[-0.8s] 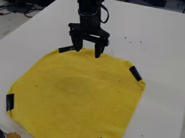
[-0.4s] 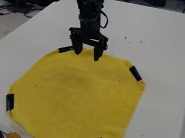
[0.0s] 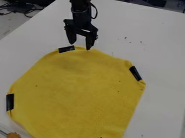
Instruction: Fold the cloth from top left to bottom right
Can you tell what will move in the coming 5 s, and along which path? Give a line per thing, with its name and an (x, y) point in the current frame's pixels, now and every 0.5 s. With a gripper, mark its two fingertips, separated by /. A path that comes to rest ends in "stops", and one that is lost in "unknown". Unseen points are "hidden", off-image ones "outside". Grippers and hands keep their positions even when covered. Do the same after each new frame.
yellow cloth with black tape: (76, 97) (76, 95) (76, 93) (74, 90) (72, 88) (76, 86) (77, 91) (79, 97) (79, 99) stops
black robot gripper: (72, 44)/(88, 50) (68, 46)/(83, 51) (64, 48)/(79, 53) (63, 47)/(73, 51) (64, 47)/(68, 49) (73, 40)/(77, 42) (83, 60)/(88, 63) (92, 84)/(98, 87) (91, 96)/(104, 100) (88, 86)/(108, 93) (86, 77)/(112, 87)

